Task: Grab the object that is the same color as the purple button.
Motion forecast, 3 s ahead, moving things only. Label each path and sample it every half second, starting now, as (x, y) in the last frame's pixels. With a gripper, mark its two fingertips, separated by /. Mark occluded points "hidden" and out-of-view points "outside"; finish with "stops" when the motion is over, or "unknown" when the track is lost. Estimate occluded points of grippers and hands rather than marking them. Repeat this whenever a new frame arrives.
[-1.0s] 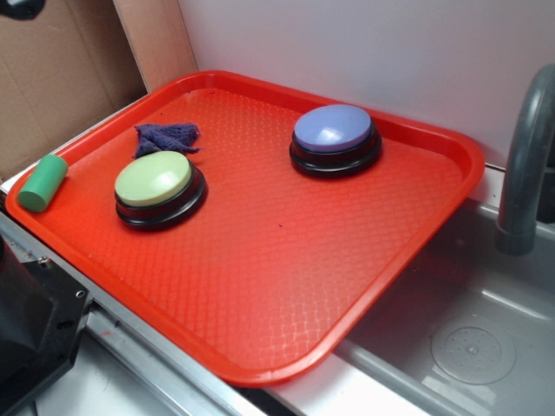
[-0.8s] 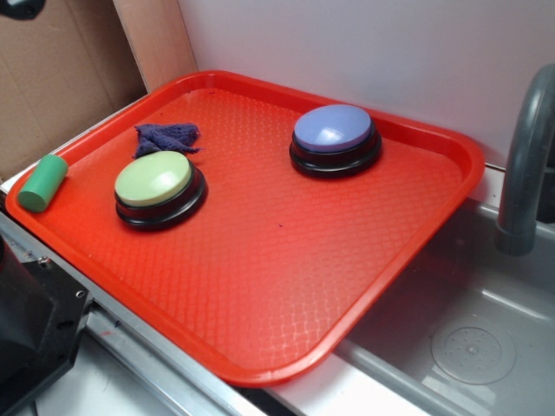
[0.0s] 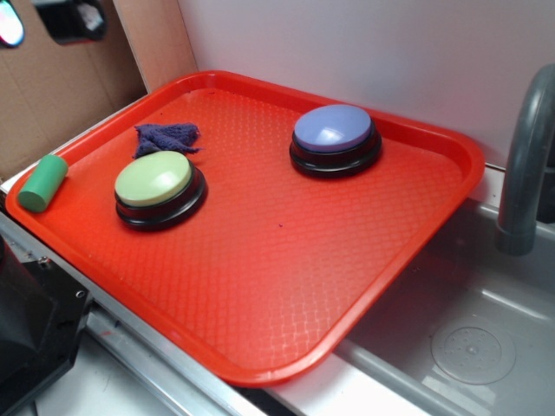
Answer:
purple cloth: (166, 140) (166, 140) (166, 140) (165, 141) (160, 142) (134, 131) (144, 106)
robot's right gripper: (20, 49)/(86, 45) (63, 96)/(128, 77) (110, 130)/(166, 108) (133, 167)/(185, 145) (141, 160)/(179, 143) (125, 127)/(148, 119) (143, 95)/(164, 95)

